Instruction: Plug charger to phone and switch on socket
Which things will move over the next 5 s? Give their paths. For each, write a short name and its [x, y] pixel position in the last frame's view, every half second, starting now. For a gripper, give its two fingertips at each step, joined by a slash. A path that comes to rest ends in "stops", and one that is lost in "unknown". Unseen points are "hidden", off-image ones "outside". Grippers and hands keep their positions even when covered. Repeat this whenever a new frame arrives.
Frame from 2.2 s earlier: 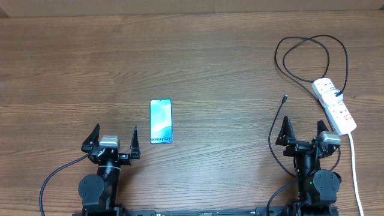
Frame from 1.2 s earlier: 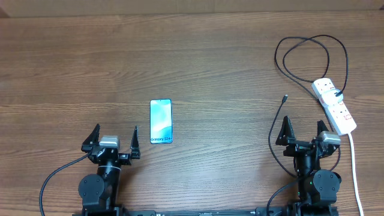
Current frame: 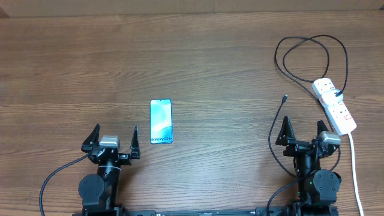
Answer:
robot's left gripper: [101, 125]/[134, 128] [101, 125]/[134, 128] [101, 125]/[134, 128] [101, 125]/[134, 128] [101, 125]/[134, 128] [101, 125]/[134, 128] [101, 125]/[134, 128] [101, 125]/[134, 128] [103, 128]/[136, 130] [100, 121]/[134, 124] [98, 106]/[132, 109]

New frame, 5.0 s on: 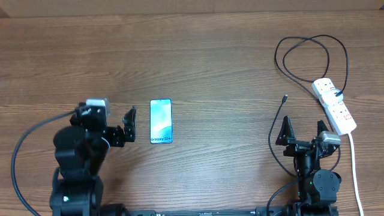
robot's left gripper: [98, 106]/[132, 109] [105, 94]/[138, 97] [130, 92]/[160, 100] [132, 95]/[162, 102] [130, 92]/[163, 94] [140, 108]/[170, 104] [146, 118]/[173, 117] [149, 119]/[176, 118] [150, 123]/[176, 122] [154, 123]/[171, 123] [154, 124]/[171, 124]

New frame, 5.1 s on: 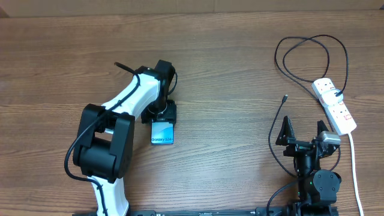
blue-screen Galaxy smartphone: [163, 122] [168, 121] [173, 123] [179, 131] [184, 137] [185, 137] [186, 137] [186, 138] [186, 138] [187, 136] [187, 129]
robot's left gripper: [154, 123]/[171, 122] [160, 115]/[177, 114] [163, 128]/[180, 125] [171, 136]/[189, 131] [176, 142]/[194, 134] [178, 142]/[195, 134] [178, 142]/[195, 134] [178, 142]/[195, 135] [178, 142]/[195, 135] [179, 141]/[195, 134] [180, 133]/[196, 127]

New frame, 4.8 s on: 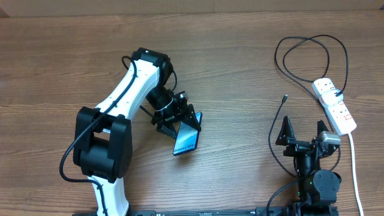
blue-screen Galaxy smartphone: [188, 133] [187, 122] [184, 92] [168, 79] [159, 72] [151, 79] [161, 106] [178, 107] [185, 100] [186, 96] [187, 94]
robot's left gripper: [180, 137]/[197, 131] [179, 124]/[195, 121] [176, 92]/[193, 91] [156, 78]/[176, 79] [149, 74]/[170, 75] [138, 83]/[163, 86] [151, 108]/[172, 108] [170, 114]/[187, 106] [176, 107]/[190, 94] [178, 104]/[191, 90] [178, 104]/[191, 90]
robot's right gripper: [287, 117]/[318, 121] [287, 117]/[318, 121] [287, 117]/[318, 121] [287, 117]/[319, 121] [287, 117]/[318, 121] [287, 117]/[318, 121] [287, 117]/[318, 121] [262, 127]/[282, 122] [246, 145]/[255, 135] [241, 143]/[250, 134] [228, 134]/[242, 131]

